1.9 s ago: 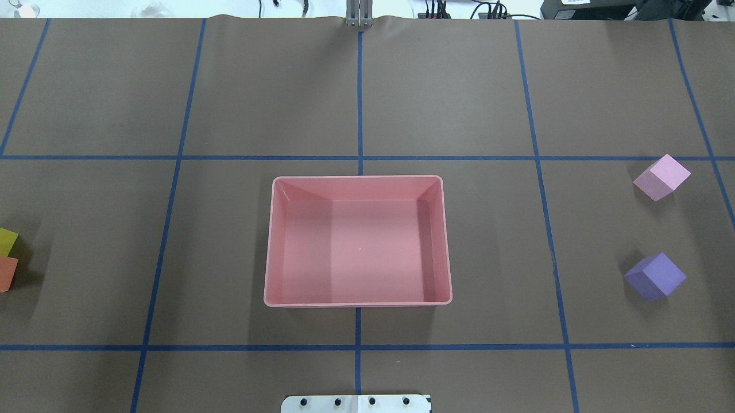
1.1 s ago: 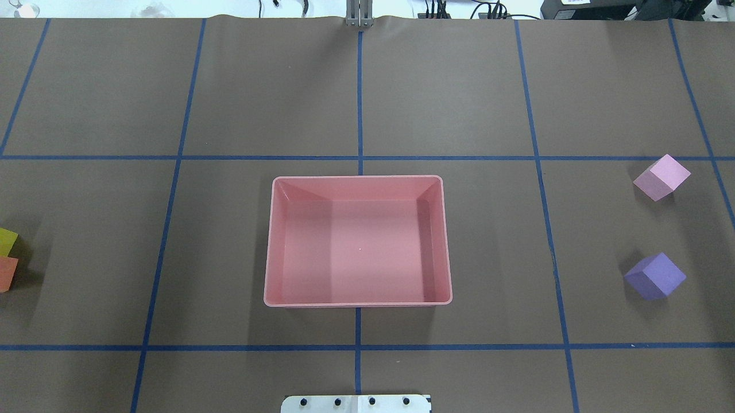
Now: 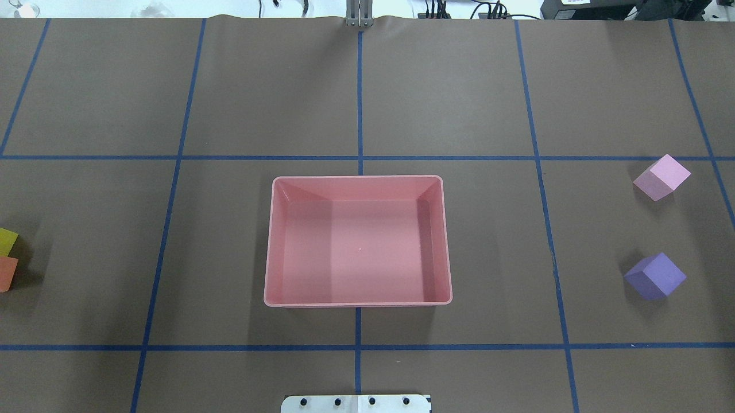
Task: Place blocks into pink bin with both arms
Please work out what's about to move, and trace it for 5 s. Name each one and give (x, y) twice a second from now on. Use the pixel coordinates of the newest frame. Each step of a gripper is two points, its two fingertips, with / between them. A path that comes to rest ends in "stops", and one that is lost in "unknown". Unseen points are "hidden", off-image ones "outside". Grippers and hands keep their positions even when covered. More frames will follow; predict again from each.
yellow block: (1, 242) (1, 242) (2, 242) (3, 241) (4, 235) (15, 202) (94, 173) (208, 207) (331, 259) (379, 261) (387, 258)
orange block: (1, 274) (1, 274) (1, 274) (1, 274) (4, 275) (18, 276) stops
robot's left gripper: outside outside outside outside outside/(1, 239) outside/(12, 197) (81, 169)/(107, 169) (224, 213)/(252, 210) (328, 258)/(360, 256) (329, 264)/(380, 263) (329, 265)/(379, 264)
robot's right gripper: outside outside outside outside outside outside outside outside outside (721, 177)/outside (672, 174)/(704, 158)

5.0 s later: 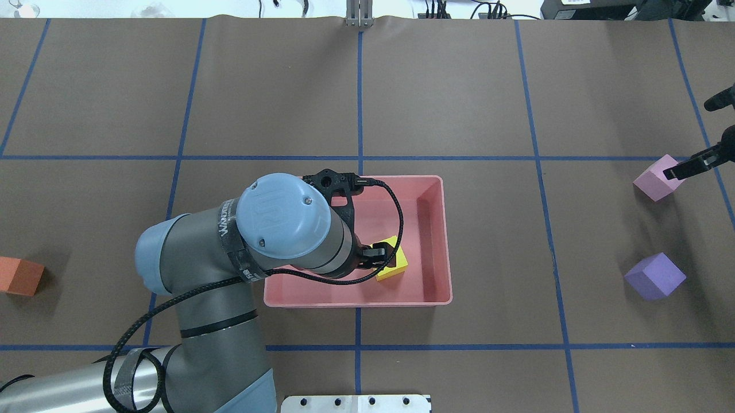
pink block: (661, 178) (661, 178) (655, 175) (639, 166) (592, 170) (548, 179) (456, 203) (370, 241) (307, 270) (295, 278) (295, 278)
robot's left gripper: (329, 265)/(379, 264) (329, 265)/(379, 264) (328, 265)/(378, 264) (290, 252)/(339, 258) (181, 214)/(227, 230) (66, 166)/(109, 190) outside/(15, 178) outside outside outside outside
robot's right gripper: (670, 174)/(702, 158) (653, 185)/(685, 168) (644, 180)/(665, 169) (620, 162)/(644, 157) (577, 165)/(604, 166) (494, 178)/(523, 183) (423, 196)/(454, 205) (356, 224)/(392, 236) (324, 223)/(372, 241) (380, 201)/(432, 214) (444, 175)/(498, 181)

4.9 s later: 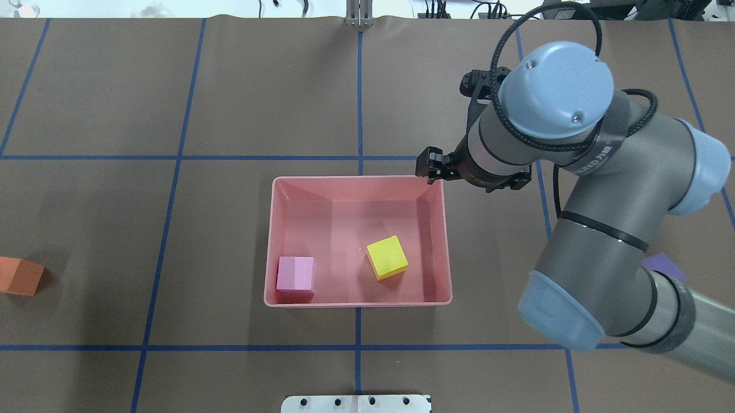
orange block: (18, 276) (18, 276) (18, 276) (20, 275) (39, 265) (126, 249) (249, 230) (323, 230) (339, 235) (346, 233) (346, 233)
robot's left gripper: outside outside/(8, 259) outside/(28, 275) (3, 269)/(30, 275) (31, 260)/(53, 266) (123, 213)/(146, 212) (244, 201)/(272, 196) (306, 216)/(350, 209) stops
robot's right gripper: (433, 178)/(486, 186) (493, 158)/(546, 159) (564, 141)/(617, 136) (628, 145)/(678, 134) (687, 163)/(733, 149) (692, 172)/outside (680, 172)/(723, 166) (661, 185)/(702, 177) (661, 237)/(699, 224) (654, 264)/(691, 249) (647, 277)/(683, 261)

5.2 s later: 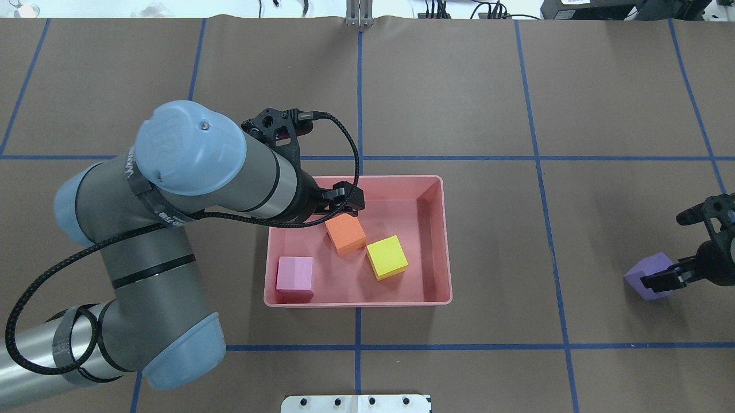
purple block: (656, 276) (652, 276) (639, 269) (610, 250) (551, 227) (493, 204) (425, 212) (405, 217) (412, 219) stops
robot's left gripper: (303, 219)/(353, 211) (303, 219)/(354, 211) (277, 218)/(327, 216) (175, 187)/(222, 201) (40, 129)/(83, 156) outside outside outside outside outside outside
robot's right gripper: (646, 281)/(682, 265) (645, 289)/(679, 272) (635, 285)/(659, 274) (599, 258)/(624, 253) (546, 217)/(574, 219) (480, 198)/(511, 204) (408, 208)/(445, 217) (411, 190)/(461, 200) (499, 138)/(550, 139) (638, 105)/(686, 98) outside

